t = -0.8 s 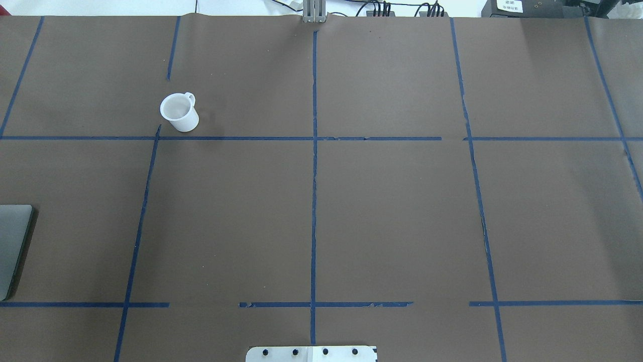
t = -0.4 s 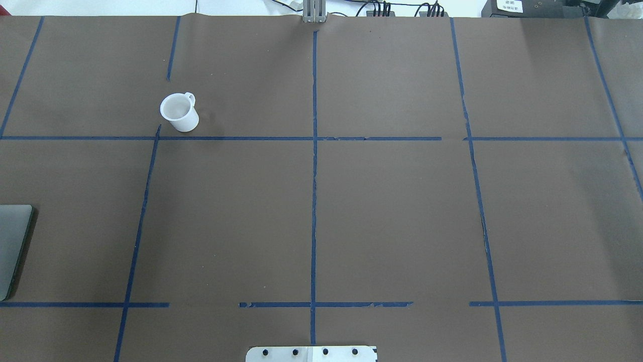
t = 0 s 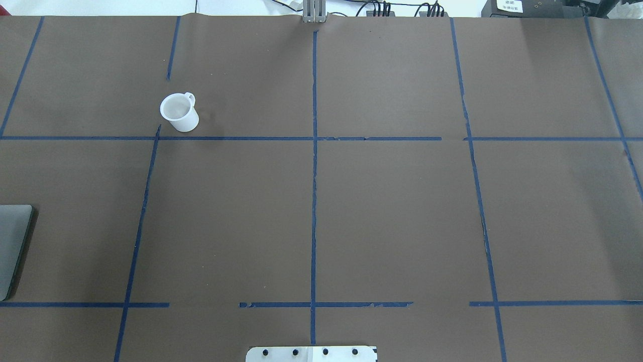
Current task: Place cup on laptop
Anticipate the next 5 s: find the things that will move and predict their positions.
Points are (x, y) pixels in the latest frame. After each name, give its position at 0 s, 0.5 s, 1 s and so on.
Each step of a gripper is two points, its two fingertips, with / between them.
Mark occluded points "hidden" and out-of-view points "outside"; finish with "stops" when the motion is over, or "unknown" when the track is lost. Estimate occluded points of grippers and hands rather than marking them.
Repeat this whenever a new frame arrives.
robot's left gripper: outside (33, 105)/(64, 113) (144, 96)/(176, 104) (168, 83)/(200, 92) (179, 93)/(208, 102) (192, 101)/(201, 104) (165, 83)/(171, 85) (82, 122)/(87, 124) outside outside outside

